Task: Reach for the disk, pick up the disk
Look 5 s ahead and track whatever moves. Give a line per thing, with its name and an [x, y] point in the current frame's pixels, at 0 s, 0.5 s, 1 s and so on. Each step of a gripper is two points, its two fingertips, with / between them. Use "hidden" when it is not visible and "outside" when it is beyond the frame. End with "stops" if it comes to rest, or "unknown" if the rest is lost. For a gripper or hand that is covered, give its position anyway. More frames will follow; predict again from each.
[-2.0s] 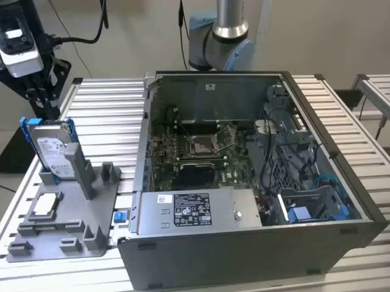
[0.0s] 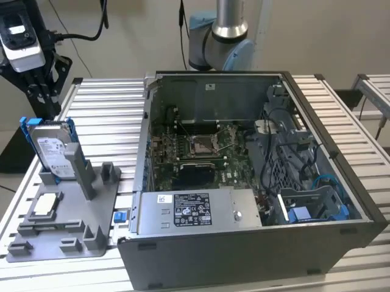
black robot gripper: [52, 116]/[58, 114] [44, 114]/[50, 112] [37, 112]/[42, 110] [29, 110]/[34, 108] [26, 109]/[30, 108] stops

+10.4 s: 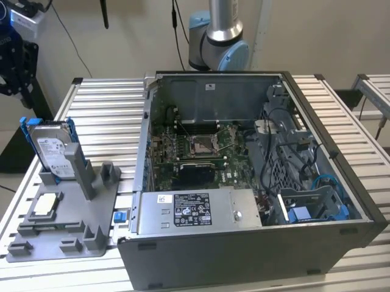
black robot gripper: [28, 108]/[31, 106] [28, 108]/[31, 106] [28, 108]/[31, 106] [29, 108]/[31, 105] [28, 108]/[32, 104] [28, 109]/[32, 104] [26, 113]/[34, 102] [25, 117]/[36, 100] [25, 120]/[38, 99] [28, 125]/[40, 104] [30, 130]/[42, 109]

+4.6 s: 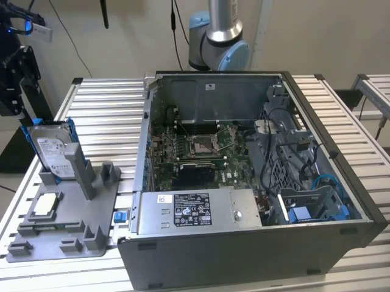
black robot gripper: [28, 126]/[40, 105] [30, 131]/[42, 109] [31, 135]/[43, 113] [33, 137]/[44, 115] [34, 138]/[45, 116] [35, 140]/[46, 118] [36, 142]/[47, 120] [37, 144]/[48, 122] [38, 146]/[49, 124] stops

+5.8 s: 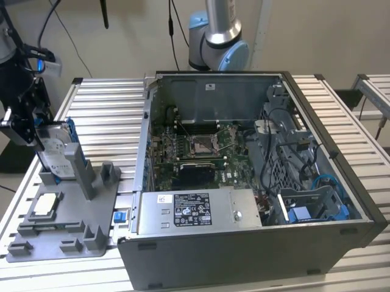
black robot gripper: [40, 150]/[51, 128] [40, 151]/[51, 129] [40, 151]/[51, 129] [41, 152]/[52, 130] [42, 154]/[52, 132] [43, 155]/[53, 133] [43, 156]/[54, 134] [44, 154]/[52, 137] [46, 153]/[51, 140] stops

